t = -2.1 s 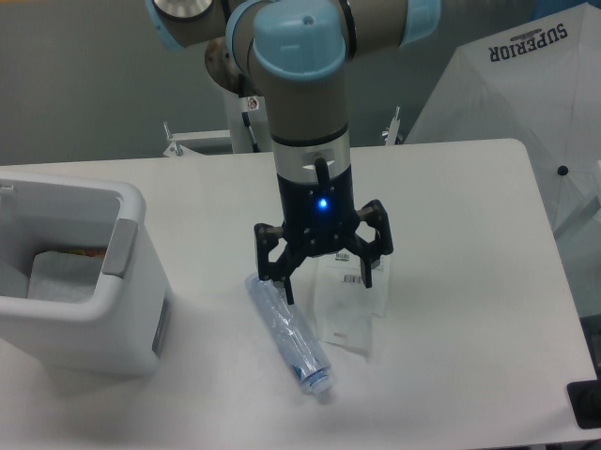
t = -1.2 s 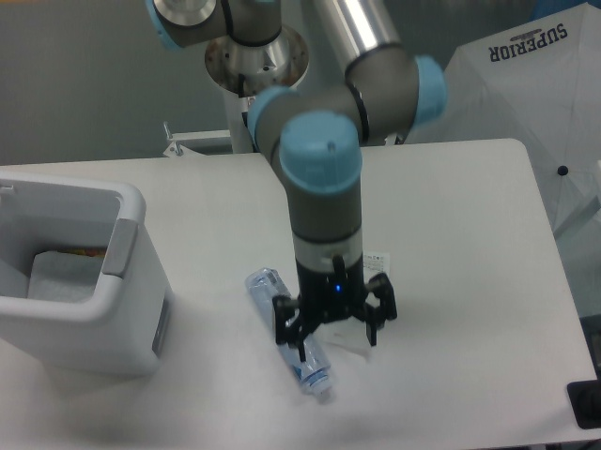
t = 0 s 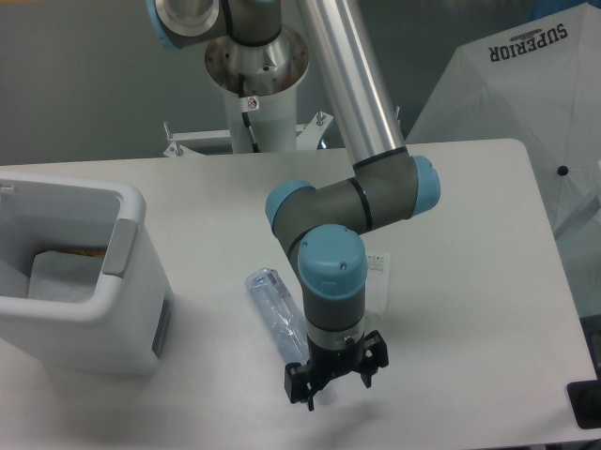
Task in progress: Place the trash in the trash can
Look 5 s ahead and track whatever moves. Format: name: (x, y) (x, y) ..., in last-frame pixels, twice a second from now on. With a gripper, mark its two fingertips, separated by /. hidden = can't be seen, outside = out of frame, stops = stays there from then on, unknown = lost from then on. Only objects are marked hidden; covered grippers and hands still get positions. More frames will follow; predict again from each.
clear plastic bottle: (287, 331) (287, 331) (287, 331) (287, 331) (287, 331) (287, 331) (288, 331) (289, 332) (290, 332) (295, 334) (274, 322)
gripper: (365, 384)/(312, 406) (362, 388)/(312, 409) (354, 391)/(305, 411) (347, 393)/(304, 410) (342, 393)/(305, 408) (338, 394)/(308, 406) (333, 392)/(304, 403) (328, 394)/(309, 402) (328, 397)/(310, 404) (340, 402)/(321, 409) (340, 408)/(315, 415)

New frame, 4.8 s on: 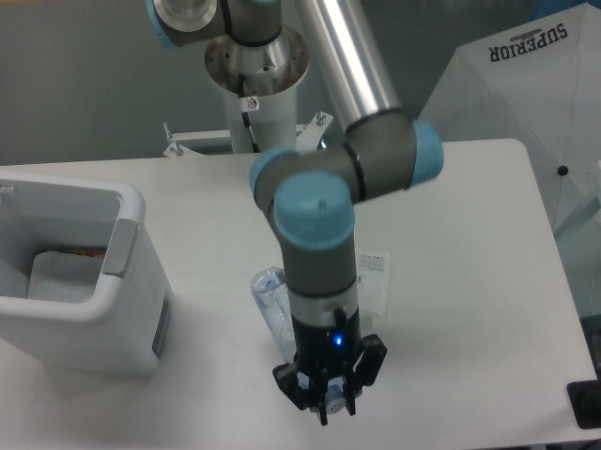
clear plastic bottle: (299, 336) (243, 304) (129, 273) (37, 246) (21, 237) (41, 251) (63, 273) (82, 290) (91, 289) stops
gripper: (348, 410)/(326, 419) (320, 378)/(291, 385) (166, 344)/(126, 346) (5, 334)/outside outside outside (75, 323)/outside (310, 322)/(235, 340) (386, 332)/(329, 354) (398, 334)/(348, 353) (397, 318)/(349, 334)

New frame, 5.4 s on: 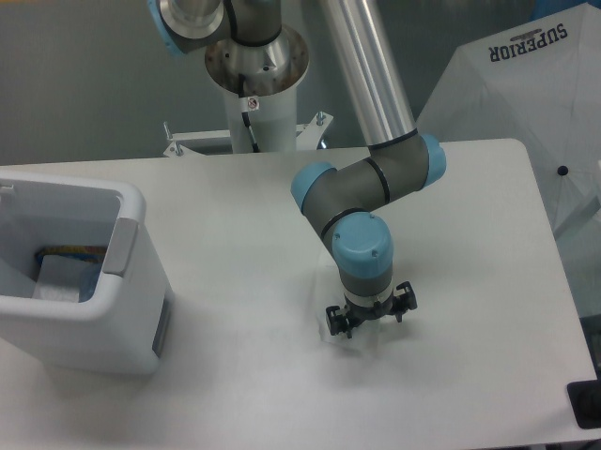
white plastic wrapper: (350, 299) (350, 299) (350, 299) (349, 299) (341, 301) (314, 311) (262, 301) (121, 217) (38, 202) (28, 234) (45, 262)
gripper: (399, 317)/(353, 332) (389, 319)/(348, 331) (383, 324)/(343, 335) (373, 328)/(343, 336) (352, 330)/(348, 331) (345, 337)/(345, 337) (290, 312)/(290, 312) (164, 177)/(164, 177) outside outside (22, 255)/(22, 254)

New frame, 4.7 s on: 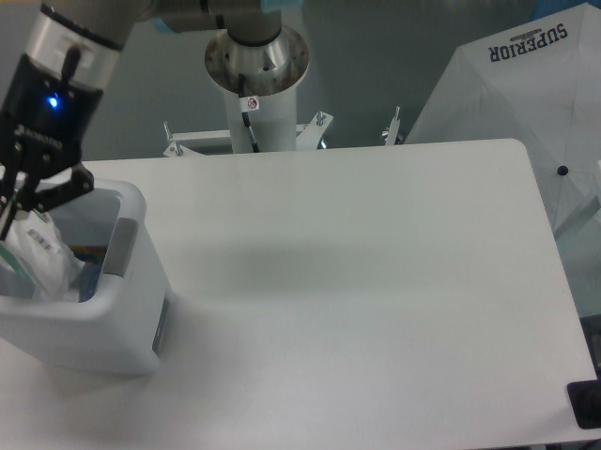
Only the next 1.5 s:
white plastic wrapper: (34, 255) (54, 268) (68, 270) (69, 270)
gripper: outside (41, 257)/(16, 252) (150, 263)/(67, 245) (302, 268)/(223, 260)

